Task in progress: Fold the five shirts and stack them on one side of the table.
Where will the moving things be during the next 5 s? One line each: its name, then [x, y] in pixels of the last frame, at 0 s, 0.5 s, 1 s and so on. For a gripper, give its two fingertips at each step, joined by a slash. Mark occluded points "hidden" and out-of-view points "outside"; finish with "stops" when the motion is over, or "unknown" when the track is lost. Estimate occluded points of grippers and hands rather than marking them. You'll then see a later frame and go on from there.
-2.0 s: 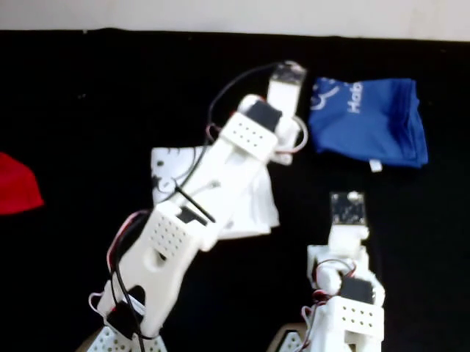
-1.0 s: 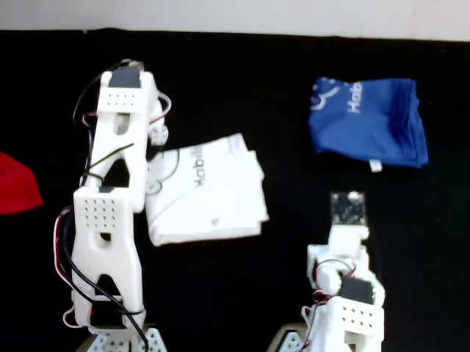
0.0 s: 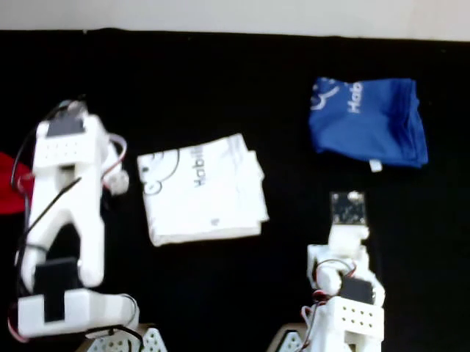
white shirt: [203, 192] [203, 192] [203, 192] [203, 192] [207, 192] [210, 192] [213, 191] [214, 191] [214, 191] [208, 193] [200, 195]
left gripper: [95, 205]/[109, 205] [104, 252]/[112, 249] [103, 256]/[110, 253] stops
right gripper: [327, 260]/[336, 260] [325, 262]/[336, 261] [331, 238]/[346, 234] [253, 199]/[275, 188] [251, 209]/[271, 199] [250, 207]/[269, 198] [252, 211]/[271, 202] [251, 206]/[271, 197] [246, 188]/[269, 180] [234, 189]/[250, 183] [219, 194]/[226, 190]

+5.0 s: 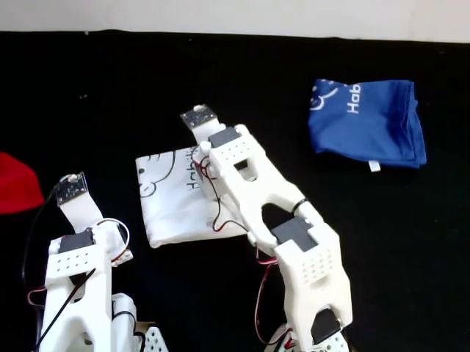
white shirt: [200, 195] [267, 134] [327, 103] [353, 107] [364, 109] [367, 110] stops
right gripper: [219, 194]/[226, 190] [275, 131]/[283, 128] [340, 99]/[347, 96] [374, 112]/[381, 109] [392, 117]/[399, 115] [394, 118]/[407, 115] [391, 119]/[412, 116] [385, 95]/[409, 93] [360, 80]/[387, 78] [307, 188]/[328, 182] [310, 241]/[324, 237]

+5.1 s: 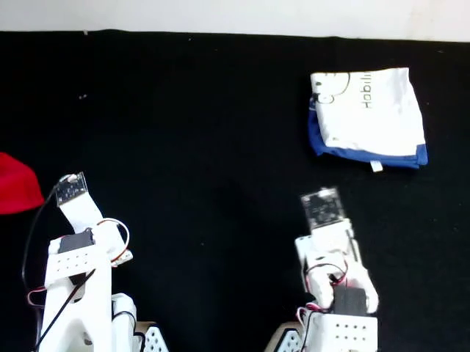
red shirt: [15, 186] [15, 186] [16, 185] [17, 184] [14, 193] [8, 207] [9, 216] [15, 221] stops
left gripper: [101, 254]/[109, 252] [31, 239]/[48, 227] outside outside outside [48, 95]/[57, 92] [84, 103]/[100, 102] [142, 116]/[171, 118] [86, 156]/[120, 152] [22, 190]/[50, 180] [28, 190]/[45, 182]

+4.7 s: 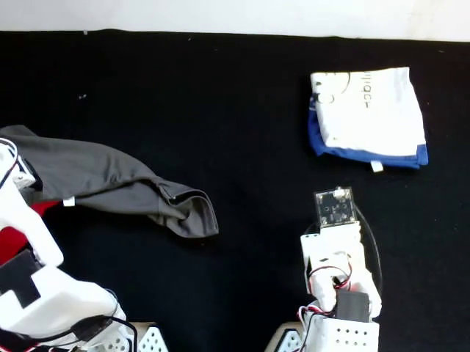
dark gray shirt: [101, 182] [110, 183] [119, 185] [116, 183] [109, 183] [109, 183] [116, 173] [150, 154] [206, 137] [231, 136] [231, 165]
red shirt: [17, 224] [17, 224] [17, 224] [17, 224] [17, 224] [17, 224] [19, 222] [32, 220] stops
turquoise shirt: hidden [11, 199] [11, 199] [11, 199] [11, 199] [11, 199] [12, 199] hidden [23, 195] hidden hidden
left gripper: [15, 198]/[40, 187] [36, 184]/[48, 179] [48, 147]/[54, 143] [32, 138]/[38, 134] [15, 147]/[22, 143] [15, 147]/[22, 143] [21, 152]/[27, 148] [49, 138]/[56, 134] [33, 109]/[41, 104] [21, 119]/[30, 114] [26, 129]/[34, 125]
right gripper: [320, 244]/[331, 243] [320, 244]/[331, 243] [308, 245]/[323, 241] [251, 223]/[272, 210] [186, 225]/[206, 207] [184, 230]/[194, 221] [206, 193]/[213, 188] [286, 129]/[294, 125] [391, 67]/[400, 65] [449, 43]/[460, 43] [455, 58]/[466, 59]

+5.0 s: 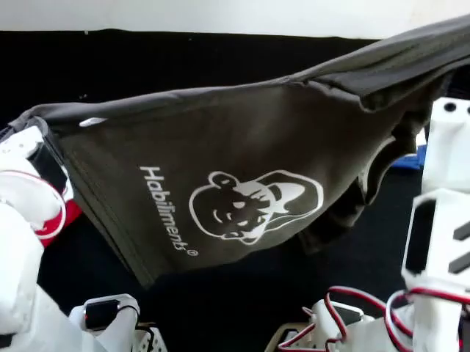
dark gray shirt: [231, 165] [228, 187] [224, 209] [218, 153] [211, 157] [217, 186] [221, 191] [222, 194] [219, 196] stops
left gripper: [26, 129]/[34, 125] [29, 144]/[37, 139] [32, 158]/[40, 154] [71, 92]/[79, 89] [80, 93]/[88, 89] [95, 152]/[102, 149] [98, 201]/[105, 200] [102, 232]/[110, 230] [96, 212]/[118, 209] [92, 195]/[115, 193] [90, 193]/[104, 192]
right gripper: [455, 58]/[466, 59] [449, 79]/[460, 80] [442, 100]/[455, 101] [354, 33]/[364, 30] [326, 54]/[335, 51] [304, 131]/[312, 128] [308, 190]/[316, 187] [312, 227]/[321, 224] [317, 215]/[336, 208] [300, 184]/[323, 177] [292, 161]/[313, 157]

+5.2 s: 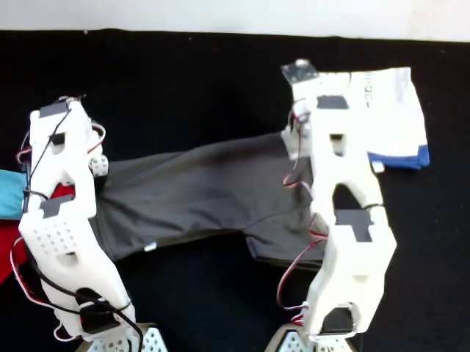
dark gray shirt: [216, 197] [214, 197] [214, 197] [214, 197] [214, 197] [213, 197] [212, 198] [208, 201] stops
red shirt: [35, 220] [29, 226] [18, 213] [20, 212] [15, 220] stops
turquoise shirt: [23, 195] [21, 195] hidden [6, 186] hidden [6, 186] stops
left gripper: [88, 194]/[98, 193] [62, 183]/[73, 180] outside outside [46, 224]/[64, 219] [103, 244]/[125, 244] [95, 254]/[112, 253] [87, 252]/[101, 251] [87, 236]/[106, 232] [96, 231]/[115, 224] [102, 233]/[117, 226]
right gripper: [295, 156]/[315, 152] [305, 146]/[327, 142] [309, 197]/[330, 192] [303, 239]/[324, 232] [302, 248]/[322, 241] [302, 249]/[322, 241] [301, 249]/[321, 241] [298, 249]/[319, 241] [299, 259]/[319, 251] [299, 249]/[321, 238] [278, 230]/[300, 218]

